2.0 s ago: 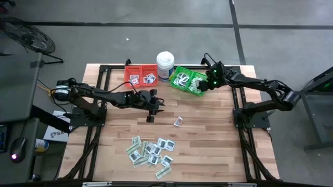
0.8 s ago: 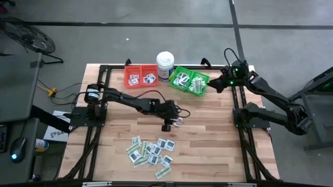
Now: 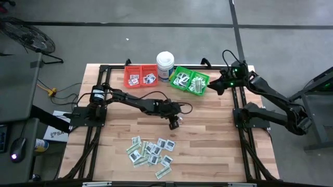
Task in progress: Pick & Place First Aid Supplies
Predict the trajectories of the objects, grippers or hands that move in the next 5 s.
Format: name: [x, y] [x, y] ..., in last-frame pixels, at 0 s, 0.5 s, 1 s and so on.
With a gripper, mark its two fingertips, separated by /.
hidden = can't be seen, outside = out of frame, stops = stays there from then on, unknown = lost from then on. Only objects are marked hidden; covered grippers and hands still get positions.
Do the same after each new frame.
small white packet with red print: [178, 122] hidden hidden hidden hidden hidden hidden hidden hidden hidden [135, 74]
robot's left gripper: [178, 113]/[179, 117] [179, 117]/[180, 121] [176, 122]/[177, 126] [176, 125]/[176, 125] [176, 120]/[176, 120] [160, 98]/[160, 98] [137, 78]/[137, 78] [134, 76]/[134, 76] [133, 74]/[133, 74] [132, 74]/[134, 75] [134, 76]/[136, 79]

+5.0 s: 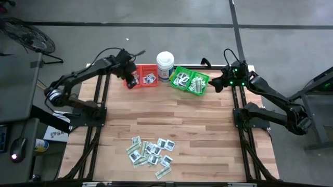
wrapped bandage strip: [133, 149] [133, 149] [133, 149] [133, 149] [133, 149] [133, 149] hidden hidden hidden hidden [180, 91]
robot's left gripper: [134, 76]/[136, 79] [132, 106]/[132, 109] [130, 132]/[129, 136] [128, 142]/[128, 149] [128, 143]/[130, 151] [126, 144]/[127, 148] [126, 148]/[126, 148] [133, 141]/[133, 141] [165, 115]/[165, 115] [179, 93]/[179, 93] [180, 89]/[180, 89]
robot's right gripper: [208, 82]/[211, 80] [207, 84]/[210, 81] [207, 86]/[209, 83] [207, 86]/[209, 83] [207, 87]/[209, 84] [207, 88]/[209, 85] [207, 88]/[209, 85] [207, 91]/[207, 88] [200, 99]/[199, 94] [194, 94]/[196, 87] [186, 95]/[188, 87]

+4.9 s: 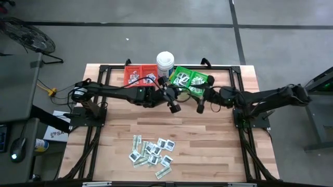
wrapped bandage strip: [180, 91] [180, 91] [180, 91] [180, 91] [180, 90] [180, 89] [182, 83] [192, 81] [193, 83] stops
robot's left gripper: [180, 89]/[180, 89] [180, 89]/[180, 89] [180, 90]/[180, 90] [180, 90]/[180, 90] [180, 90]/[180, 90] [180, 90]/[181, 93] [164, 80]/[166, 86] [145, 82]/[147, 87] [142, 87]/[144, 92] [139, 82]/[141, 87] [140, 80]/[141, 85]
robot's right gripper: [187, 93]/[190, 86] [179, 96]/[182, 88] [178, 92]/[181, 84] [178, 90]/[180, 84] [178, 90]/[178, 89] [178, 90]/[178, 90] [184, 83]/[184, 83] [195, 78]/[195, 78] [196, 77]/[196, 77] [196, 80]/[196, 80] [196, 81]/[196, 81]

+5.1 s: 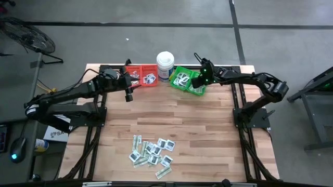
wrapped bandage strip: [135, 143] [135, 143] [135, 143] [135, 143] [135, 143] [135, 143] [135, 143] [135, 143] [137, 144] [150, 120] [161, 100]
robot's left gripper: [140, 79]/[141, 84] [140, 80]/[141, 85] [140, 87]/[141, 92] [137, 116]/[136, 120] [135, 132]/[134, 136] [137, 134]/[136, 138] [137, 134]/[136, 139] [136, 137]/[135, 138] [137, 138]/[137, 138] [150, 125]/[150, 125] [161, 94]/[161, 94]
robot's right gripper: [197, 81]/[197, 81] [195, 81]/[200, 79] [198, 77]/[202, 74] [199, 81]/[201, 76] [196, 89]/[198, 83] [195, 94]/[196, 88] [195, 94]/[196, 88] [195, 93]/[196, 87] [195, 93]/[196, 87] [195, 93]/[196, 87] [189, 95]/[189, 87]

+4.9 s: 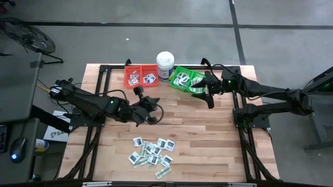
wrapped bandage strip: [160, 101] [165, 95] [171, 89] [172, 87] [173, 88] [179, 83] [191, 80] [197, 79] stops
robot's left gripper: [159, 99]/[159, 99] [168, 87]/[168, 87] [168, 86]/[168, 86] [168, 86]/[168, 86] [168, 86]/[168, 86] [164, 80]/[167, 87] [147, 76]/[150, 83] [145, 76]/[147, 82] [141, 73]/[143, 78] [141, 71]/[142, 76] [139, 71]/[140, 77]
robot's right gripper: [191, 95]/[191, 87] [182, 95]/[182, 87] [178, 95]/[178, 88] [178, 93]/[178, 90] [178, 91]/[178, 91] [180, 86]/[180, 86] [195, 80]/[195, 80] [199, 84]/[199, 84] [202, 82]/[202, 82] [202, 80]/[202, 80] [199, 80]/[203, 78]

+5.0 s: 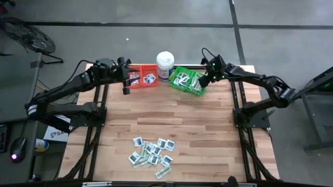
square white packet with dark label: [138, 142] [138, 142] [138, 142] [138, 142] [138, 142] [138, 142] [138, 142] [138, 142] [138, 142] [138, 141] [136, 135]
robot's left gripper: [139, 71]/[140, 77] [136, 71]/[137, 77] [136, 89]/[136, 95] [138, 110]/[137, 116] [138, 130]/[137, 135] [136, 136]/[136, 141] [133, 138]/[135, 143] stops
robot's right gripper: [199, 80]/[203, 78] [201, 76]/[204, 74] [202, 74]/[205, 72] [202, 78]/[203, 75] [202, 79]/[203, 75] [202, 79]/[203, 75] [202, 79]/[203, 76] [200, 83]/[200, 80] [198, 85]/[199, 82] [197, 89]/[198, 86] [182, 112]/[182, 109]

